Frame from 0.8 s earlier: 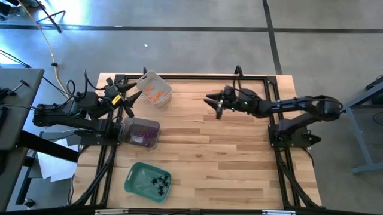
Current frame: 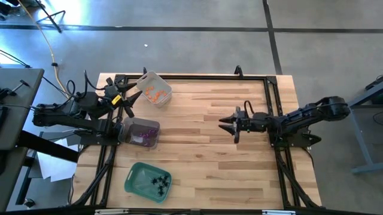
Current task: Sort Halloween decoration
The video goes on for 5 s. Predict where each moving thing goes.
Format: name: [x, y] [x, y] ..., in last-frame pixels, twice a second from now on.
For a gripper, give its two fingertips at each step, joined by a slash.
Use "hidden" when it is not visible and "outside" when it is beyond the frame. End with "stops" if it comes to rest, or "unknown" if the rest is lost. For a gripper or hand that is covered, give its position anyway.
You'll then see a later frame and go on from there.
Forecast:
robot's right gripper: [218, 125]/[219, 121] [220, 117]/[222, 114] [220, 119]/[222, 116] [224, 123]/[226, 120] [227, 114]/[229, 110] [234, 111]/[236, 107] [241, 110]/[243, 105] [246, 110]/[247, 105] [246, 110]/[247, 106] [244, 114]/[244, 109] [242, 116]/[243, 111]

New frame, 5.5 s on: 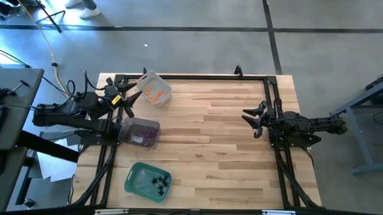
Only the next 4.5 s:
robot's left gripper: [138, 84]/[142, 91] [138, 85]/[142, 92] [139, 99]/[142, 105] [144, 104]/[147, 111] [149, 110]/[150, 117] [150, 117]/[151, 124] stops

